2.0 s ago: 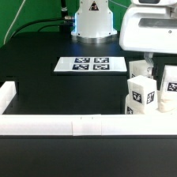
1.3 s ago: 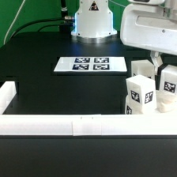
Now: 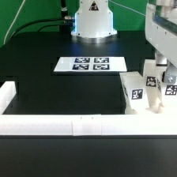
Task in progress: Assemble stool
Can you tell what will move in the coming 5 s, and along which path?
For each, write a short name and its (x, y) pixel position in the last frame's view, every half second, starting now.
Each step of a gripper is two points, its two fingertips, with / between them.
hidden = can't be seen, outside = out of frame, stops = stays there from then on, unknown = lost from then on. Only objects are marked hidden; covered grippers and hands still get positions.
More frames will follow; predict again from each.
white stool leg: (168, 88) (169, 88) (170, 88) (166, 88) (159, 88) stops
white stool leg: (135, 92) (136, 88) (138, 84) (134, 86) (129, 92) stops
white stool leg: (152, 79) (155, 79) (157, 79) (155, 79) (151, 79) stops
round white stool seat: (152, 108) (151, 107) (151, 105) (149, 106) (148, 108) stops
gripper: (162, 75)/(169, 81) (162, 74)/(168, 81) (172, 75)/(170, 81) outside/(175, 80) outside (173, 57)/outside (163, 58)/outside (159, 60)/outside (156, 61)/outside (152, 68)/outside (145, 74)/(172, 67)

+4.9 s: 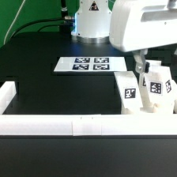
white stool leg: (159, 88) (160, 88) (161, 87) (158, 90) (159, 89) (161, 91) (161, 91) (164, 92) (167, 92) stops
white stool leg: (129, 92) (129, 92) (125, 90) (124, 87) (129, 86) (132, 85) (132, 85) (132, 87) (131, 89) stops
white stool leg: (151, 79) (151, 79) (150, 80) (155, 80) (162, 82) (166, 83) (166, 83) (162, 82) (159, 81) (157, 80) (157, 80)
round white stool seat: (148, 108) (148, 108) (145, 108) (144, 107) (149, 107) (152, 107) (152, 107) (152, 107) stops
gripper: (145, 72)/(172, 65) (148, 79)/(175, 72) (152, 76)/(169, 75) (148, 78)/(168, 80) (156, 77)/(174, 82) (160, 79)/(171, 85) (166, 79)/(169, 86) (175, 80)/(170, 87) outside/(175, 87) outside outside

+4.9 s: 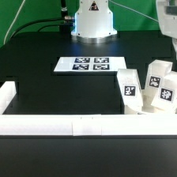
white stool leg: (167, 93) (167, 93) (167, 93) (167, 93) (167, 93) (169, 92) (170, 91) (169, 91) (165, 91) (163, 90) (164, 91)
white stool leg: (130, 90) (130, 90) (130, 90) (130, 90) (130, 90) (134, 92) (137, 94) (137, 94) (135, 93) (132, 91) (131, 89)
white stool leg: (157, 80) (157, 80) (157, 80) (157, 80) (157, 80) (152, 80) (149, 80) (149, 80) (151, 80) (155, 80) (157, 80)
gripper: outside (172, 63)/outside (163, 68)/outside (163, 68)/outside (161, 77)/outside (163, 89)/outside (163, 86)/outside (159, 85)/outside (157, 82)/(172, 91) (159, 81)/(166, 91) (166, 83)/(156, 92)

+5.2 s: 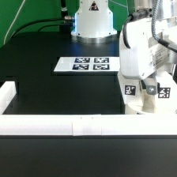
white stool leg: (164, 92) (160, 93) (160, 93) (160, 93) (160, 93) (160, 93) (160, 93) (161, 92) (161, 91) (161, 91) (159, 91)
white stool leg: (131, 89) (130, 88) (130, 88) (130, 88) (130, 88) (130, 88) (130, 88) (130, 88) (130, 87) (130, 86) (129, 84)
white stool leg: (158, 80) (159, 80) (159, 80) (159, 80) (159, 80) (159, 80) (159, 80) (160, 80) (161, 80) (162, 80) (162, 82)
round white stool seat: (151, 107) (151, 107) (151, 107) (151, 107) (151, 107) (151, 107) (151, 107) (151, 107) (150, 106) (150, 106) (148, 105)
gripper: (166, 83)/(156, 91) (168, 74)/(166, 85) (160, 72)/(175, 81) (155, 62)/outside (150, 65)/outside (148, 70)/outside (146, 76)/(172, 69) (145, 78)/(163, 69) (155, 86)/(171, 75) (157, 83)/(169, 79) (152, 82)/(170, 82)

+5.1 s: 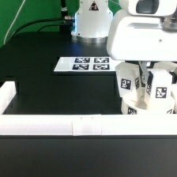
white stool leg: (158, 91) (155, 92) (157, 93) (160, 94) (161, 95) (166, 95) (168, 95) stops
white stool leg: (129, 83) (126, 85) (129, 85) (132, 86) (132, 85) (131, 88) (133, 89) (133, 89) (132, 91) stops
white stool leg: (162, 82) (160, 83) (163, 83) (165, 84) (166, 84) (160, 81) (157, 81) (156, 80) (153, 80) stops
round white stool seat: (148, 105) (146, 106) (149, 107) (152, 107) (152, 107) (152, 107) (152, 107) stops
gripper: (152, 82)/(170, 82) (147, 82)/(166, 84) (152, 83)/(169, 89) (158, 83)/(171, 90) (161, 84)/(167, 92) (171, 83)/(168, 89) (175, 84)/(170, 90) outside/(170, 87) outside/(173, 87) outside outside

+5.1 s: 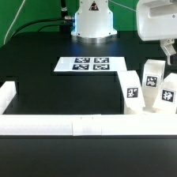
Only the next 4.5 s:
white stool leg: (168, 94) (168, 94) (168, 94) (168, 94) (168, 94) (168, 94) (167, 94) (161, 98) (145, 95) (139, 95)
white stool leg: (132, 91) (132, 91) (132, 91) (132, 91) (132, 91) (132, 91) (133, 84) (137, 79) (144, 77) (147, 78)
white stool leg: (153, 80) (153, 80) (153, 80) (153, 80) (153, 80) (153, 80) (160, 78) (168, 82) (173, 89) (171, 91)
round white stool seat: (150, 108) (150, 108) (150, 108) (150, 108) (150, 108) (150, 108) (150, 105) (151, 103) (152, 104) (152, 106)
gripper: outside (175, 65)/outside (175, 66)/outside (172, 70)/outside (163, 82)/outside (162, 90)/outside (161, 87)/outside (153, 92)/(173, 94) (142, 88)/(160, 94) (137, 87)/(151, 95)

